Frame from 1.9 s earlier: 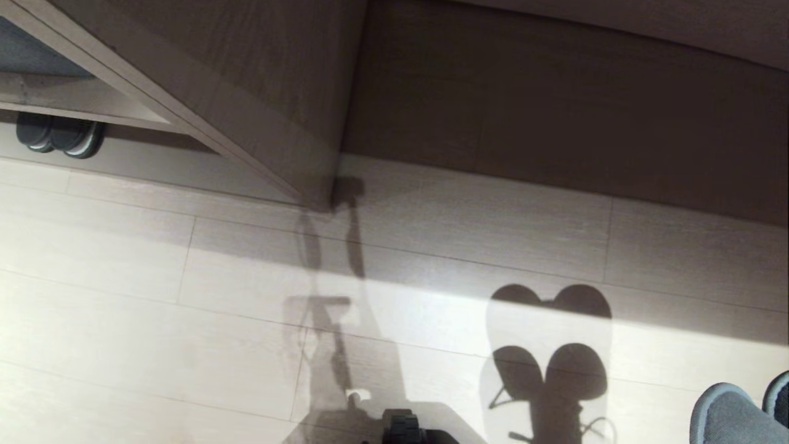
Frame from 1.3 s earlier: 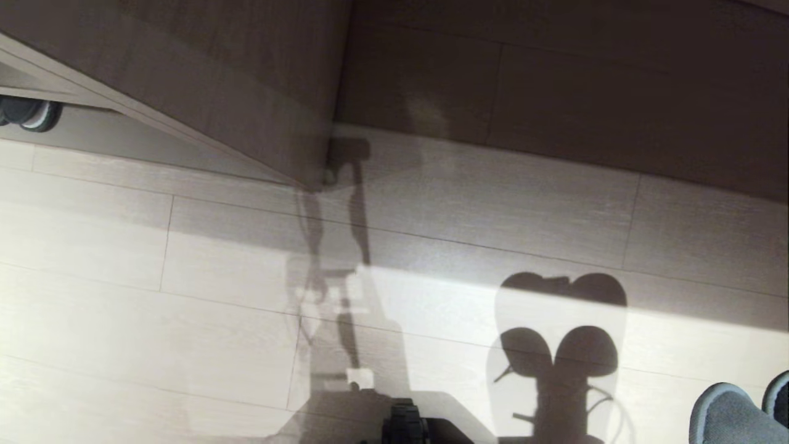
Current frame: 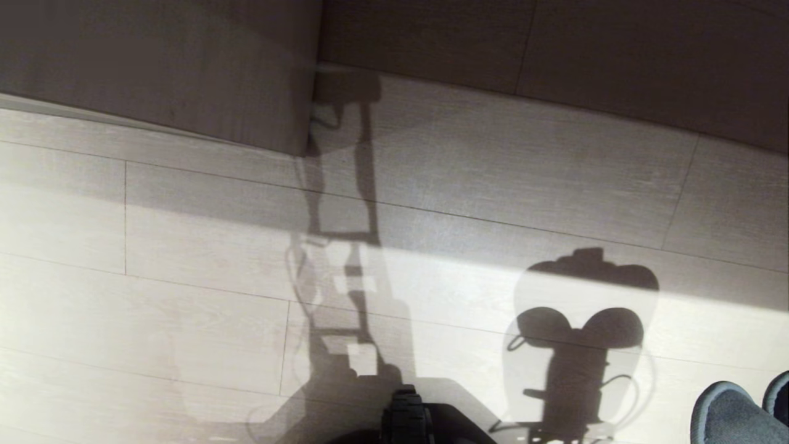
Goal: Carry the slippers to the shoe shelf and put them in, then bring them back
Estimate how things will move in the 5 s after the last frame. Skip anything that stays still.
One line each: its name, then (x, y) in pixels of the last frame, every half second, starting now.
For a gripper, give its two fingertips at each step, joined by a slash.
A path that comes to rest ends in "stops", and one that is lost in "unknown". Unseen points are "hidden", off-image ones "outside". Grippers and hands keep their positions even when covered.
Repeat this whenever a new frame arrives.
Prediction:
gray fabric slipper: (736, 421) (750, 388) (703, 297) (644, 198) (607, 182) (574, 191) (566, 203) (559, 209) (557, 233) (562, 250) (565, 254)
gray fabric slipper: (780, 401) hidden (756, 270) (715, 196) (677, 184) (653, 184) (655, 195) (659, 205) (659, 220) (659, 230) (657, 223)
robot's right gripper: outside outside (709, 245)/(713, 245) (666, 147)/(669, 147) (630, 149)/(633, 149) (594, 172)/(623, 172) (584, 183)/(630, 182) (578, 185)/(632, 182) (573, 200)/(630, 194) (573, 222)/(631, 214) (591, 180)/(657, 176)

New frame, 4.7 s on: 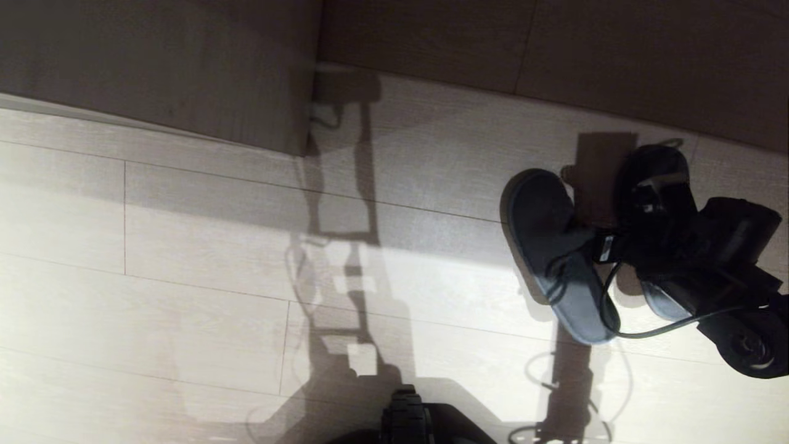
gray fabric slipper: (563, 254) (566, 254) (569, 254) (573, 242) (579, 215) (579, 211) (579, 211) (576, 212) (556, 218) (541, 222) (541, 220)
gray fabric slipper: (660, 233) (656, 218) (652, 204) (649, 193) stops
robot's right gripper: (572, 217)/(630, 209) (598, 172)/(667, 168) (591, 204)/(658, 197) (595, 224)/(664, 215) (616, 224)/(692, 211) (621, 228)/(699, 212) (595, 223)/(640, 203) (554, 224)/(555, 223) (538, 187)/(540, 187) (552, 172)/(554, 171) (536, 197)/(538, 196)

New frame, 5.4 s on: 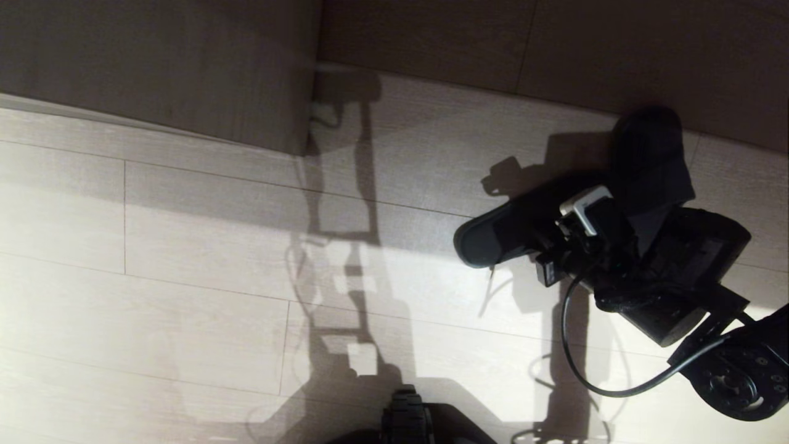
gray fabric slipper: (541, 220) (548, 223) (554, 228) (564, 232) (575, 234) stops
robot's right gripper: (532, 220)/(534, 219) (563, 232)/(565, 231) (571, 249)/(572, 248) (607, 250)/(608, 249) (610, 249)/(612, 248) (625, 250)/(627, 249) (677, 244)/(679, 243) (772, 258)/(775, 257) outside outside outside

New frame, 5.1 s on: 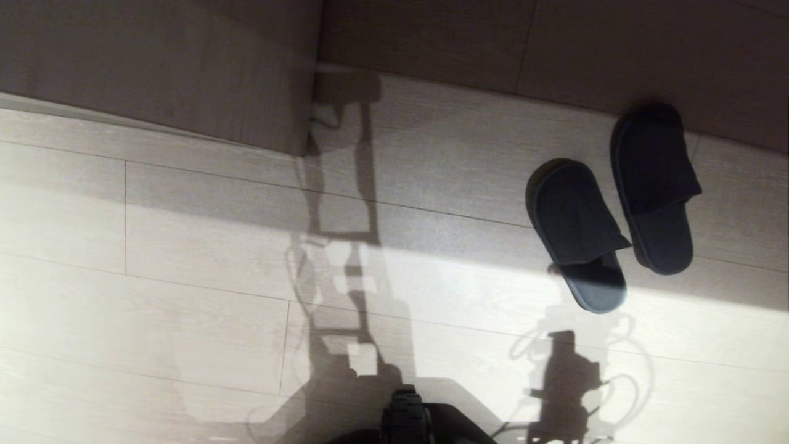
gray fabric slipper: (578, 234) (565, 244) (549, 258) (537, 272) (526, 287) (518, 302) (511, 317) (506, 332) (503, 349) (501, 366) (498, 383)
gray fabric slipper: (656, 189) (634, 201) (610, 219) (589, 236) (573, 253) (561, 270) (551, 287) (543, 303) (537, 320) (533, 338) (529, 356)

